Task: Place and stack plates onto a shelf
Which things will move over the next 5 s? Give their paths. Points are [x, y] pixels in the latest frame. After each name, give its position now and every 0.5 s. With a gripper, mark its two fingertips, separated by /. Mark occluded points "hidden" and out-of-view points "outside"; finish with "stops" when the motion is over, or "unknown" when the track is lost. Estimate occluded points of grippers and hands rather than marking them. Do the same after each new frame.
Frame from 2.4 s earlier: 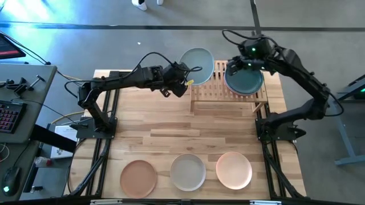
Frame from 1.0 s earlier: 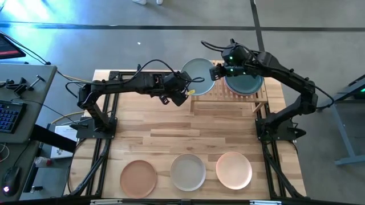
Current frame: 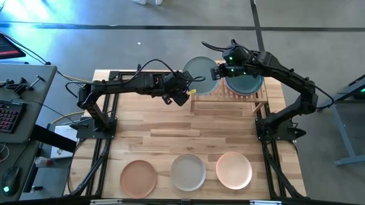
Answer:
light blue plate: [201, 76] [204, 74] [207, 73] [208, 71] [207, 71] [206, 76] [206, 77] [206, 77] [206, 79] stops
robot's left gripper: [186, 87]/[186, 87] [187, 85]/[185, 87] [185, 79]/[184, 82] stops
robot's right gripper: [217, 71]/[217, 71] [217, 71]/[217, 71] [223, 66]/[223, 66] [224, 57]/[224, 57] [217, 59]/[217, 59] [214, 63]/[214, 63] [214, 63]/[214, 63] [213, 66]/[213, 66] [213, 67]/[213, 67] [214, 67]/[216, 65] [228, 73]/[230, 70]

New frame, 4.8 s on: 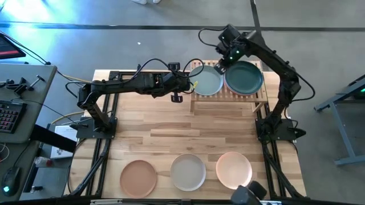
robot's left gripper: [184, 77]/[184, 81] [184, 77]/[184, 81] [184, 77]/[184, 81] [184, 77]/[184, 81] [184, 77]/[184, 81] [184, 77]/[184, 81] [184, 77]/[184, 81] [184, 77]/[184, 81] [184, 77]/[184, 81] [171, 84]/[171, 88] [168, 90]/[169, 93]
robot's right gripper: [221, 67]/[223, 65] [232, 77]/[235, 75] [238, 81]/[240, 79] [239, 78]/[242, 76] [226, 73]/[228, 71] [213, 86]/[215, 85] [216, 88]/[218, 86] [218, 88]/[221, 86] [219, 86]/[221, 84] [212, 94]/[214, 93] [218, 124]/[220, 122]

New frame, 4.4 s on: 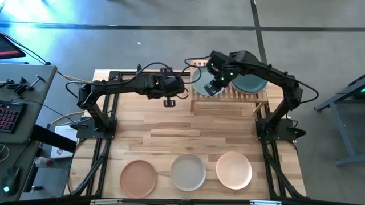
pale pink plate: [234, 170] [234, 170] [234, 170] [234, 170] [234, 170] [234, 170] [234, 171] [236, 170] [236, 165] [236, 158] [234, 150]
robot's left gripper: [174, 83]/[174, 87] [168, 89]/[168, 92] [171, 90]/[172, 94] [172, 90]/[173, 94] stops
robot's right gripper: [212, 90]/[214, 89] [216, 117]/[218, 116] [229, 148]/[231, 146] [234, 169]/[235, 167] [232, 182]/[234, 178] [232, 191]/[234, 187] [230, 192]/[232, 187] [231, 188]/[231, 187] [231, 183]/[231, 183] [235, 173]/[235, 173] [235, 168]/[235, 168]

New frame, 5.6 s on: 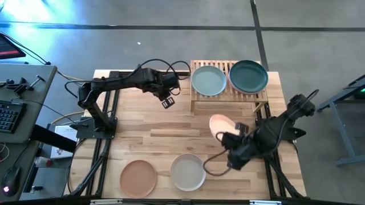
pale pink plate: [225, 129] [213, 95] [210, 81] [206, 66] [207, 70] [208, 74] [209, 78] stops
robot's left gripper: [163, 91]/[165, 94] [157, 83]/[159, 86] [153, 78]/[155, 81] [156, 76]/[158, 79] [155, 76]/[158, 79] [155, 76]/[158, 79] [155, 76]/[158, 79] [156, 76]/[158, 79] [156, 76]/[158, 79] [157, 79]/[160, 82] [159, 82]/[161, 84]
robot's right gripper: [227, 147]/[227, 147] [217, 113]/[217, 113] [215, 88]/[215, 88] [212, 84]/[212, 84] [211, 88]/[211, 88] [214, 89]/[214, 89] [216, 91]/[216, 91] [215, 91]/[215, 91] [215, 90]/[214, 86] [212, 90]/[212, 86] [213, 85]/[213, 81]

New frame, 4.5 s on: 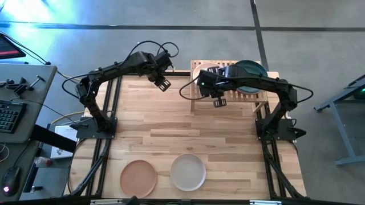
robot's left gripper: [157, 79]/[160, 82] [159, 82]/[161, 84] [159, 81]/[161, 84] [159, 81]/[161, 84] [152, 93]/[155, 95] [150, 112]/[151, 115] [136, 124]/[137, 128] [127, 136]/[127, 139] [129, 150]/[129, 153] [130, 158]/[131, 162] [133, 160]/[133, 164]
robot's right gripper: [212, 90]/[212, 86] [213, 85]/[213, 81] [211, 88]/[210, 84] [209, 87]/[209, 83] [211, 81]/[212, 77] [215, 86]/[215, 82] [214, 87]/[215, 84] [213, 89]/[214, 85] [210, 95]/[212, 92] [205, 100]/[207, 96] [205, 100]/[206, 97]

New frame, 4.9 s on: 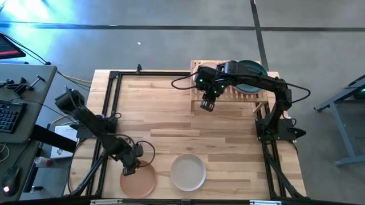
terracotta plate: [139, 179] [139, 179] [140, 178] [140, 178] [155, 156] [170, 133] [170, 110] [170, 91] [172, 85] [173, 84] [176, 86]
robot's left gripper: [132, 159]/[132, 163] [133, 160]/[133, 164] [134, 164]/[134, 164] [138, 161]/[138, 161] [146, 144]/[146, 144] [159, 123]/[159, 123] [159, 100]/[159, 100] [153, 82]/[153, 82] [158, 77]/[158, 77] [157, 77]/[157, 77] [161, 77]/[161, 77]
robot's right gripper: [205, 100]/[206, 97] [205, 100]/[206, 97] [205, 100]/[206, 97] [204, 100]/[205, 96] [201, 99]/[203, 95] [192, 94]/[194, 91] [188, 82]/[190, 77] [184, 79]/[185, 75] [184, 78]/[186, 74] [184, 74]/[186, 70] [186, 73]/[187, 69]

